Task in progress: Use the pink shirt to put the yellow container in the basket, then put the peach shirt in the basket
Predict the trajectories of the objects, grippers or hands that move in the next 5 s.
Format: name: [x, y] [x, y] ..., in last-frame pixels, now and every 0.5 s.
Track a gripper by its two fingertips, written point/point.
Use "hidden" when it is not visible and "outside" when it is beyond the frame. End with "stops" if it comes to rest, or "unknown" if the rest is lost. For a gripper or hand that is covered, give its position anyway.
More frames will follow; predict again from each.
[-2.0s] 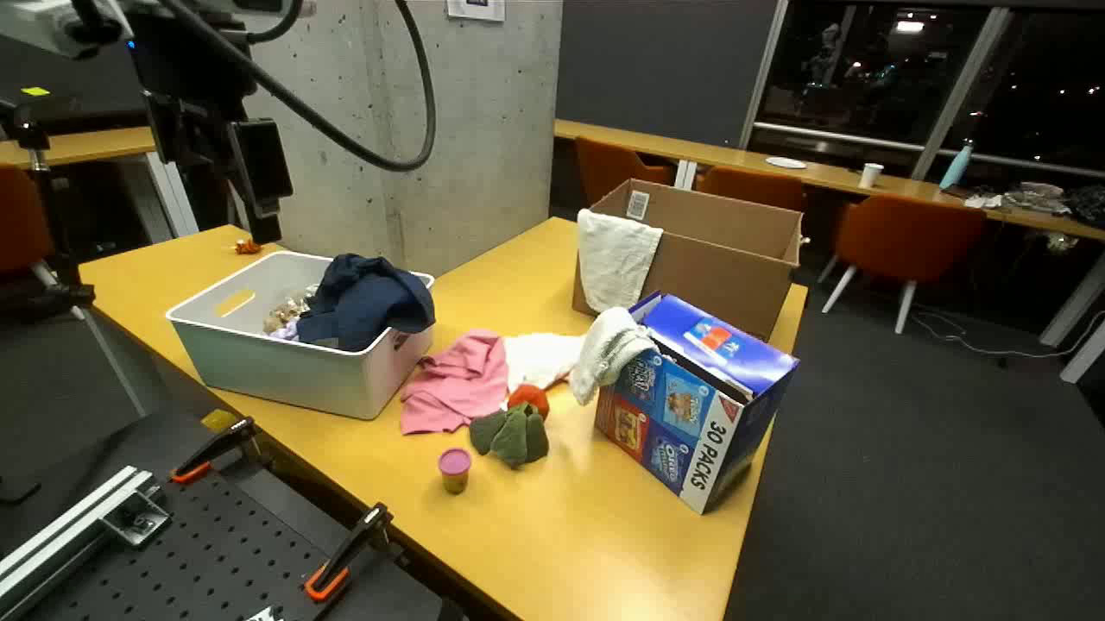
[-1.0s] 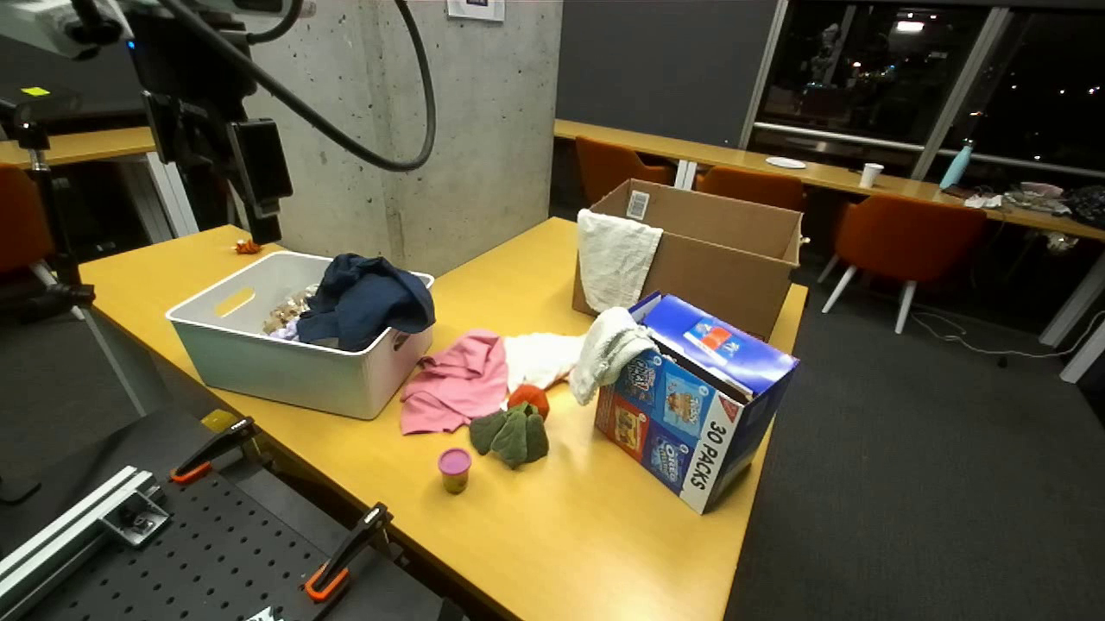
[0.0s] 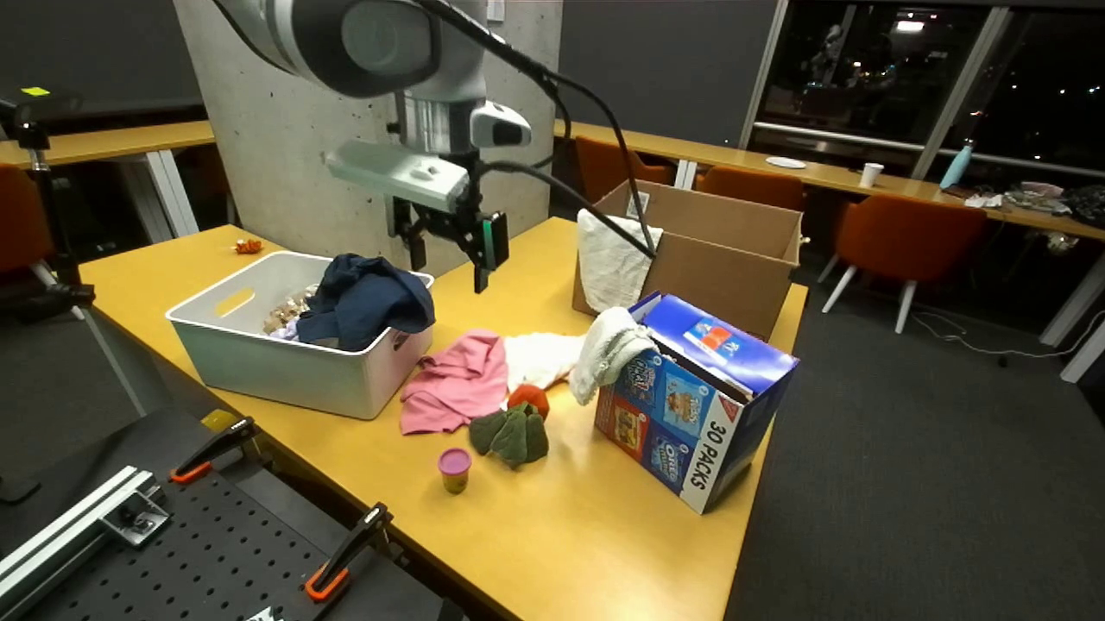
crumpled off-white rag: [608, 350] [608, 350] [608, 350] [608, 350] [608, 350] [608, 350] [612, 346] [619, 339] [626, 334] [632, 330] [636, 328]
gripper: [480, 291]/[423, 272] [517, 353]/[467, 334] [540, 379]/[495, 361] [539, 403]/[499, 385] [533, 390]/[494, 373] [491, 366]/[455, 351] [495, 352]/[458, 341] [504, 353]/[467, 344] [516, 346]/[478, 338] [509, 357]/[478, 349] [504, 357]/[494, 354]

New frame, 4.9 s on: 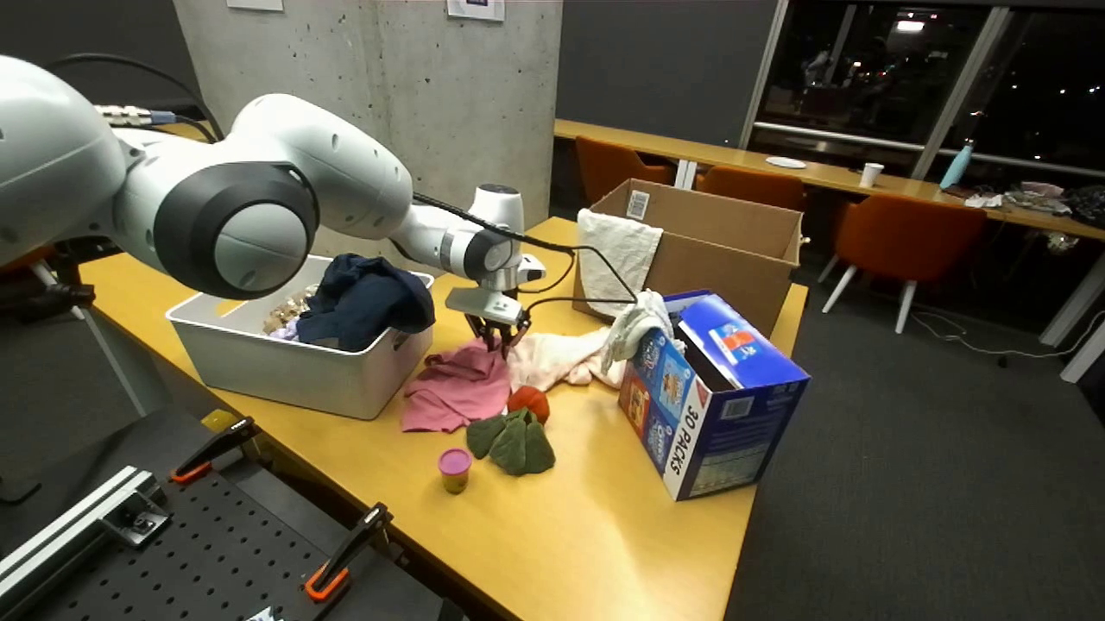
pink shirt: [458, 386] [462, 384] [470, 378] [473, 375] [477, 392] [470, 408] [464, 425] [460, 437] [457, 447] [455, 457] [454, 462]
red plush radish with green leaves: [514, 431] [514, 431] [514, 431] [513, 433] [513, 442] [520, 455] [527, 467] stops
gripper: [505, 357]/[492, 353] [501, 348]/[499, 348] [510, 330]/[508, 330] [510, 325]/[508, 324] [510, 359]/[509, 357] [487, 401]/[485, 399] [469, 414]/[468, 411] [432, 453]/[430, 441] [429, 466]/[424, 423] [449, 407]/[437, 363] [436, 432]/[424, 389]

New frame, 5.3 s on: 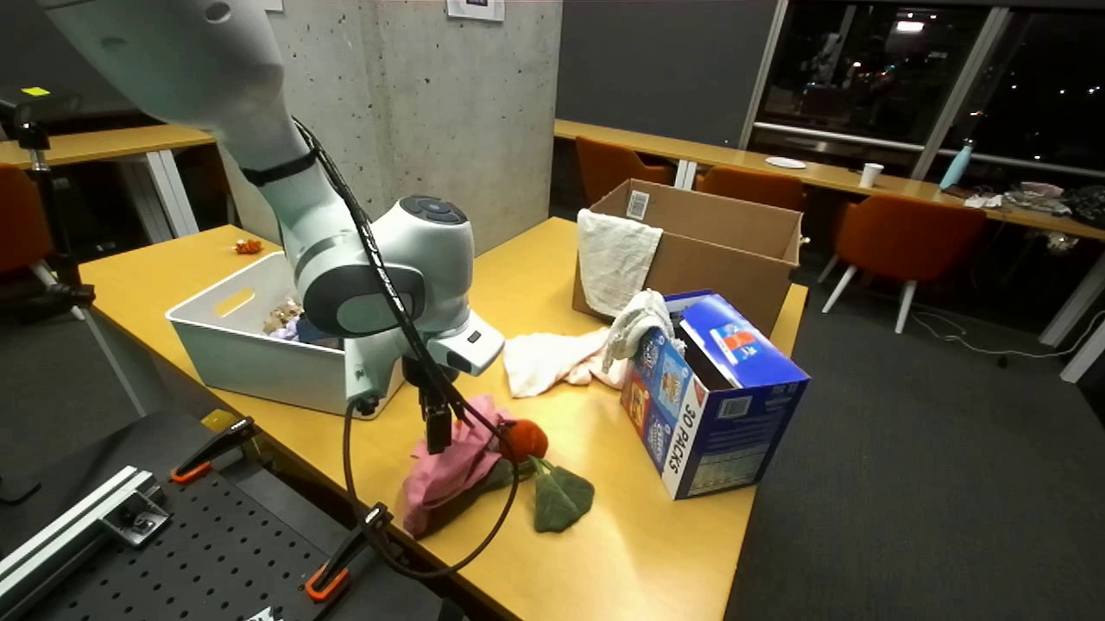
pink shirt: [454, 464] [453, 466] [452, 468] [452, 469] [456, 467] [460, 462] [461, 449] [463, 420] [464, 390] [425, 313] [371, 245]
gripper: [436, 449]/[426, 404] [435, 472]/[426, 425] [439, 483]/[431, 435] [449, 478]/[440, 432] [456, 479]/[447, 436] [459, 472]/[452, 442] [461, 469]/[455, 444] [469, 454]/[464, 429] [467, 403]/[460, 379] [437, 291]/[425, 276] [382, 252]/[367, 243]

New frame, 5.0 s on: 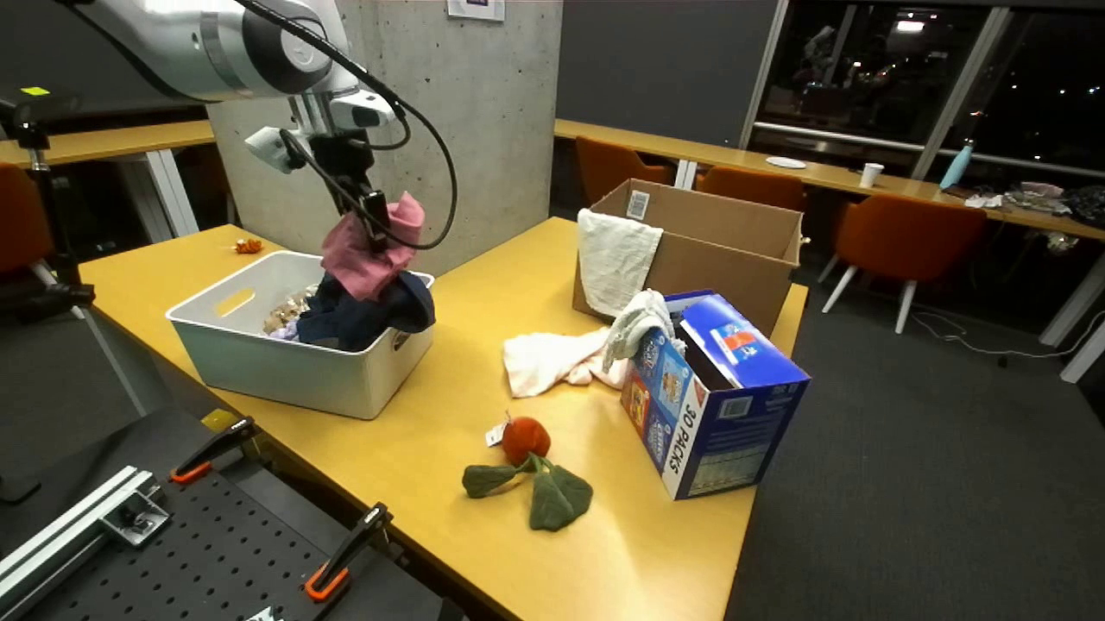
pink shirt: [371, 245] [375, 253] [379, 262] [380, 271] [374, 282] [371, 292] [380, 297] [392, 314] stops
gripper: [382, 252]/[367, 243] [387, 269]/[370, 264] [396, 264]/[379, 259] [380, 284]/[363, 278] [364, 298]/[340, 288] [367, 297]/[344, 284] [406, 290]/[386, 266] [465, 294]/[441, 265] [516, 308]/[488, 282] [515, 336]/[485, 314] [527, 359]/[496, 338]

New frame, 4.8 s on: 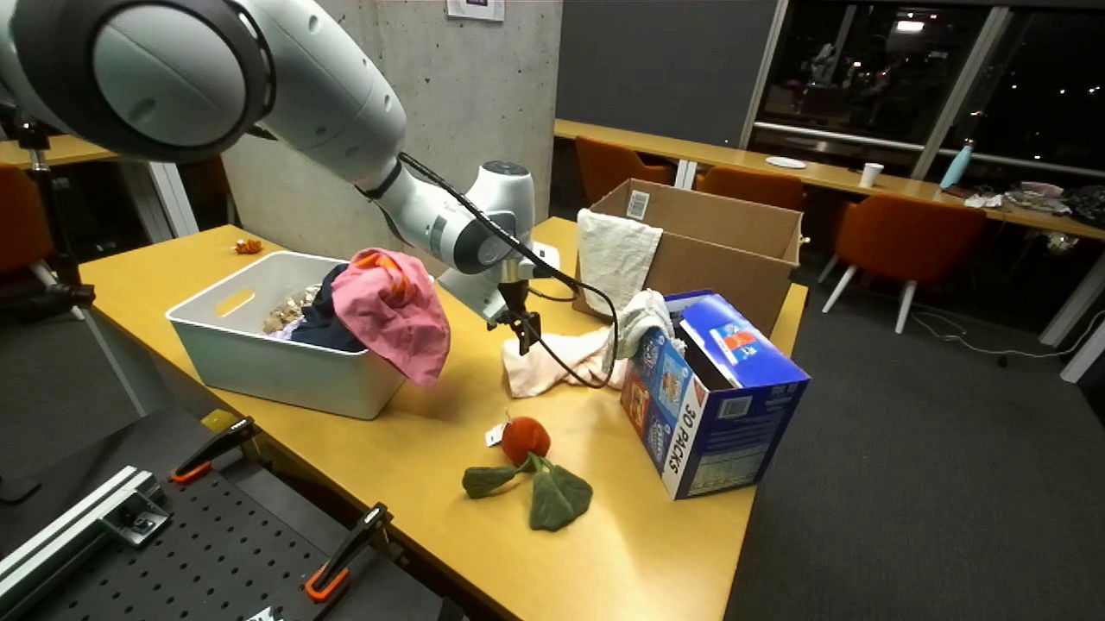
peach shirt: [558, 361] [558, 361] [558, 361] [561, 361] [567, 361] [570, 369] [574, 381] [575, 393] [549, 416] [489, 461] [451, 506]
red plush radish with green leaves: [530, 473] [530, 473] [530, 473] [530, 473] [530, 473] [530, 473] [530, 473] [530, 474] [523, 492] [496, 555] hidden
gripper: [523, 352]/[493, 330] [529, 369]/[498, 349] [525, 387]/[496, 368] [518, 383]/[506, 375] [515, 380]/[513, 379] [542, 386]/[540, 385] [546, 389]/[545, 388] [536, 392]/[536, 391] [506, 401]/[506, 399] [432, 433]/[432, 430] [387, 441]/[392, 426]

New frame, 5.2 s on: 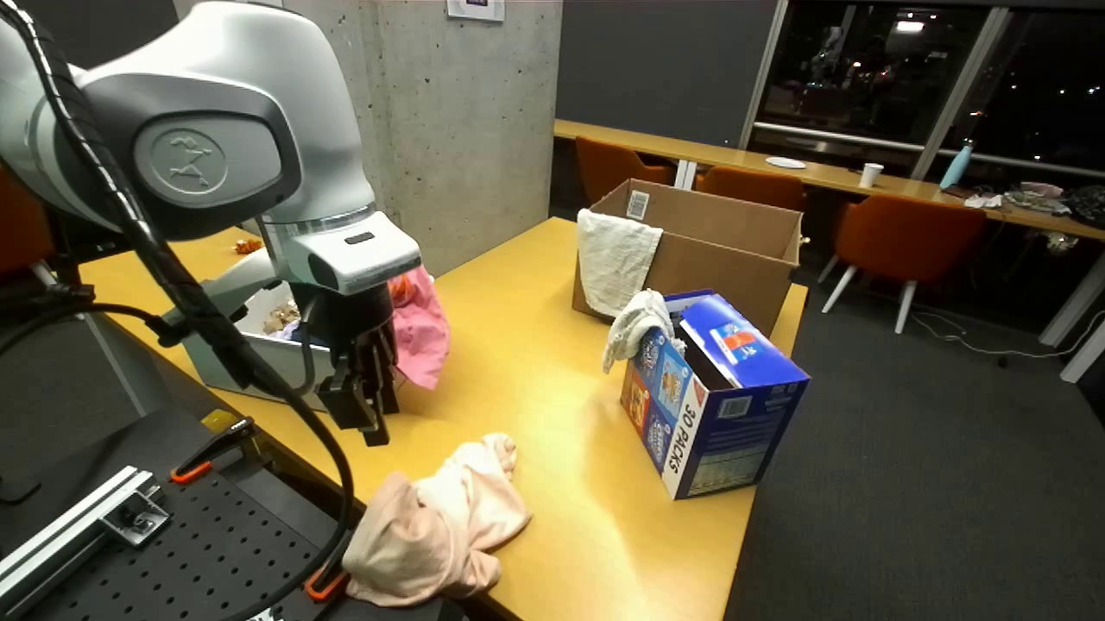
peach shirt: [437, 524] [430, 526] [430, 526] [430, 526] [432, 527] [438, 530] [445, 530] [452, 530] [459, 514] [505, 394] [411, 252]
gripper: [382, 441]/[392, 413] [398, 416]/[404, 365] [423, 430]/[420, 380] [425, 479]/[425, 427] [429, 524]/[435, 471] [444, 535]/[452, 484] [455, 525]/[459, 500] [468, 506]/[469, 502] [480, 437]/[481, 434] [492, 291]/[492, 288] [410, 144]/[408, 143]

